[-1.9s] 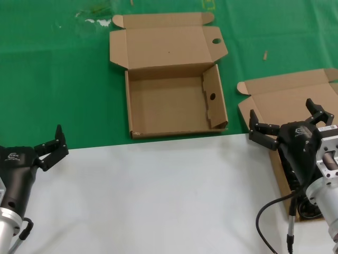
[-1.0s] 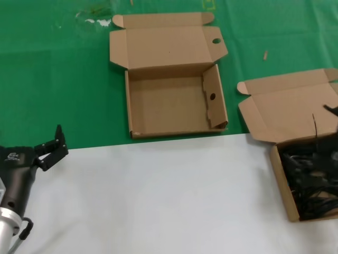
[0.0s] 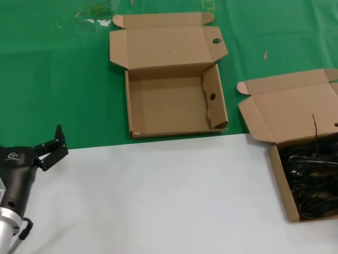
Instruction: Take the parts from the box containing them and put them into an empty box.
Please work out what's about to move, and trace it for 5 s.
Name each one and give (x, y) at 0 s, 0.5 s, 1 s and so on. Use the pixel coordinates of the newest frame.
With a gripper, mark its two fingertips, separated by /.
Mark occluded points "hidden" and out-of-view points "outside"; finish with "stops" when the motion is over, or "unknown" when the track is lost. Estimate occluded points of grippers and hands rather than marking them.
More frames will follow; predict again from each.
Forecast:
bundled black power cable: (322, 164) (322, 164) (322, 164) (322, 156) (320, 148) (277, 111) (195, 100) (176, 95) (177, 97) (180, 105) (182, 112)
right gripper: (333, 170)/(335, 125) (325, 171)/(326, 125) (317, 171)/(318, 126) (318, 160)/(318, 140) (316, 150)/(316, 140) (274, 112)/(274, 102) (193, 99)/(192, 91) (171, 94)/(170, 84) (173, 98)/(171, 82) (176, 106)/(173, 76) (179, 114)/(176, 70)

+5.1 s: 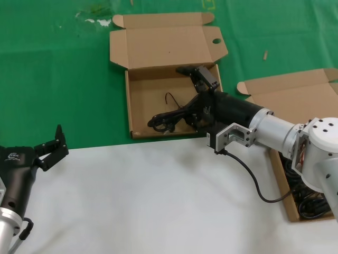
right gripper: (180, 116)/(176, 69) (180, 116)/(177, 69) (183, 117)/(184, 69) (190, 119)/(203, 71) (202, 119)/(230, 76) (216, 117)/(258, 82) (236, 114)/(287, 91) (250, 110)/(306, 98) (252, 110)/(308, 99) stops

